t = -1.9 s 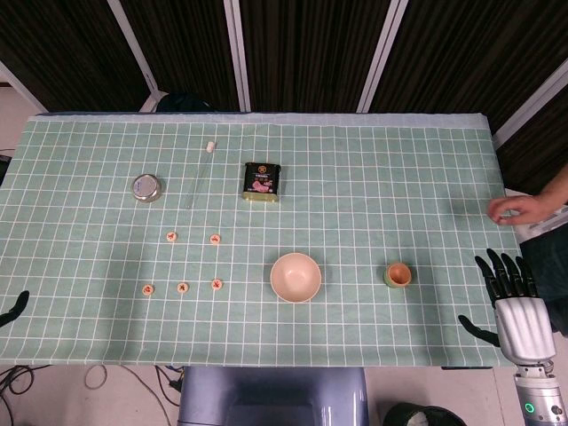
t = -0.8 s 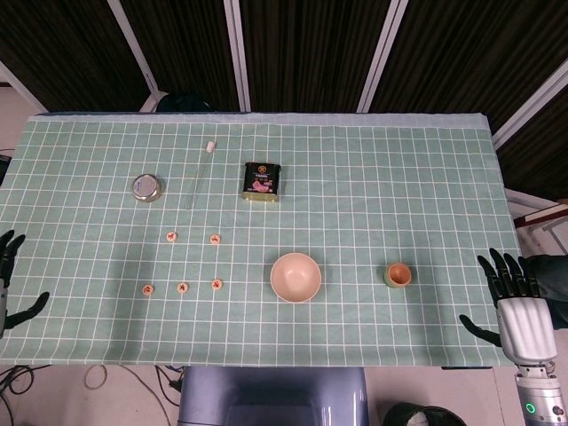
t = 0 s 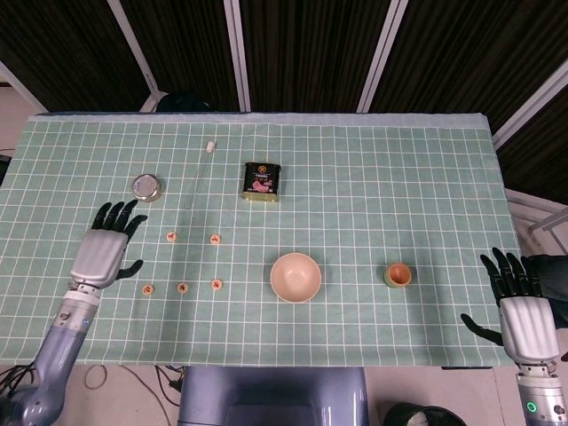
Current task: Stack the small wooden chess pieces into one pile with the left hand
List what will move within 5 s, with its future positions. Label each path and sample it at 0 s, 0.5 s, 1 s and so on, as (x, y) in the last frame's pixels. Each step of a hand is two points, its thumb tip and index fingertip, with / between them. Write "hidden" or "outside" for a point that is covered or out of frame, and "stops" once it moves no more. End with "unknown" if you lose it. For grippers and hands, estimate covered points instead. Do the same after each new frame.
round wooden chess piece: (215, 239) (215, 239) (215, 239) (215, 239) hidden hidden (214, 240) (179, 249) (174, 274) (179, 283) (182, 286)
left robot hand: (141, 262)/(146, 217) (177, 247)/(184, 212) (203, 243)/(208, 220) (214, 247)/(219, 226) (214, 246)/(220, 227) (215, 245)/(221, 228) (214, 245)/(219, 228) (179, 256)/(185, 238) (172, 281)/(180, 264) (177, 289)/(185, 272) (180, 292)/(189, 275)
right robot hand: (461, 315)/(482, 256) (463, 314)/(485, 255) (465, 311)/(488, 252) (466, 310)/(490, 251) stops

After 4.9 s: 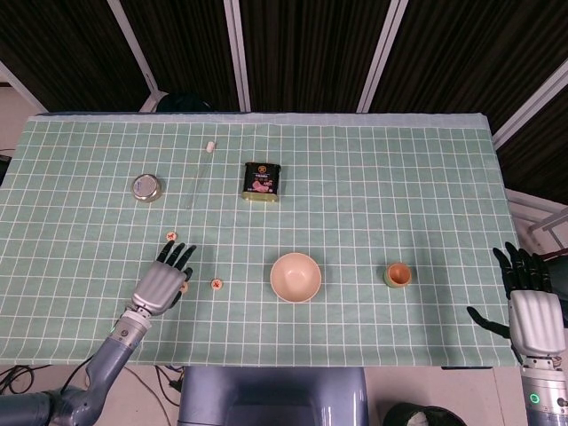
round wooden chess piece: (217, 284) (217, 284) (217, 284) (217, 284) (217, 284) (217, 284) hidden hidden hidden hidden (204, 284)
left robot hand: (180, 292)/(189, 275) (180, 293)/(189, 275) (180, 293)/(190, 276) (181, 294)/(190, 275) (182, 296)/(193, 272) (208, 292)/(221, 267) (217, 291)/(231, 267) (215, 291)/(229, 270) (214, 291)/(228, 271) (214, 291)/(227, 271) (202, 291)/(214, 271)

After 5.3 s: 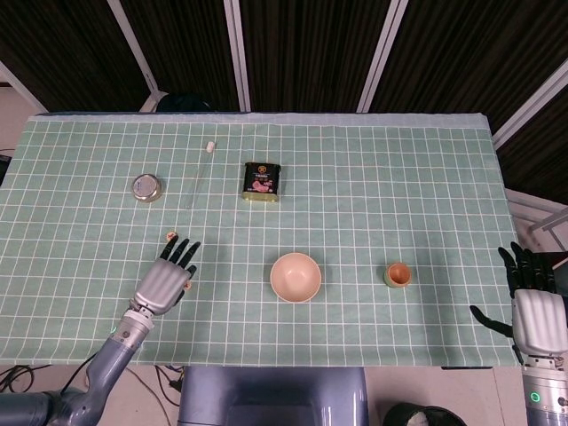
left robot hand: (184, 292)/(193, 272) (179, 291)/(188, 272) (179, 292)/(189, 274) (168, 291)/(177, 272) (146, 292)/(154, 272) (137, 298)/(145, 277) (145, 297)/(154, 277) (147, 297)/(155, 279) (144, 296)/(152, 278) stops

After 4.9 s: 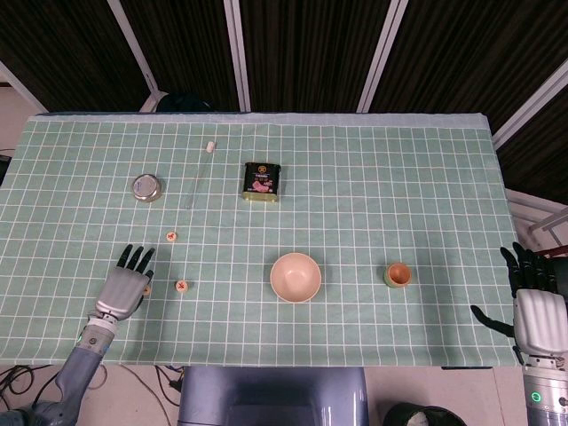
round wooden chess piece: (146, 289) (147, 288) (161, 282) (178, 282) stops
left robot hand: (143, 296)/(150, 277) (144, 295)/(152, 276) (158, 288)/(165, 270) (176, 289)/(185, 270) (177, 290)/(185, 272) (178, 291)/(187, 272) (178, 291)/(187, 272) (171, 283)/(180, 261) (161, 260)/(169, 233) (166, 249)/(173, 225) (169, 246)/(175, 224)

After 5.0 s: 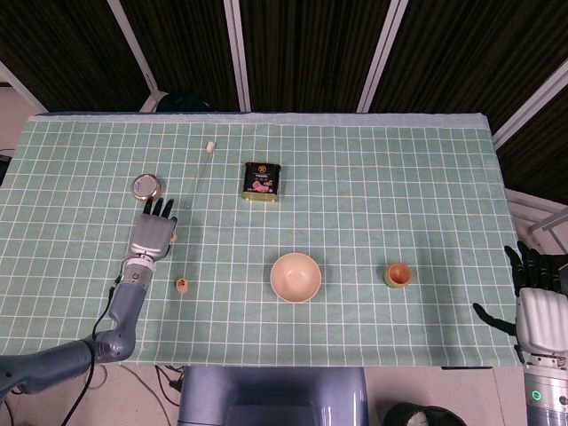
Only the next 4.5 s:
round wooden chess piece: (171, 236) (171, 238) (172, 241) (167, 248) (169, 268) (174, 278) (183, 282) stops
left robot hand: (169, 246)/(175, 224) (171, 246)/(177, 225) (172, 248)/(177, 227) (166, 256)/(172, 235) (167, 276)/(176, 256) (172, 285)/(182, 265) (180, 289)/(191, 269) (180, 289)/(191, 270) (179, 289)/(191, 268) (170, 286)/(184, 260)

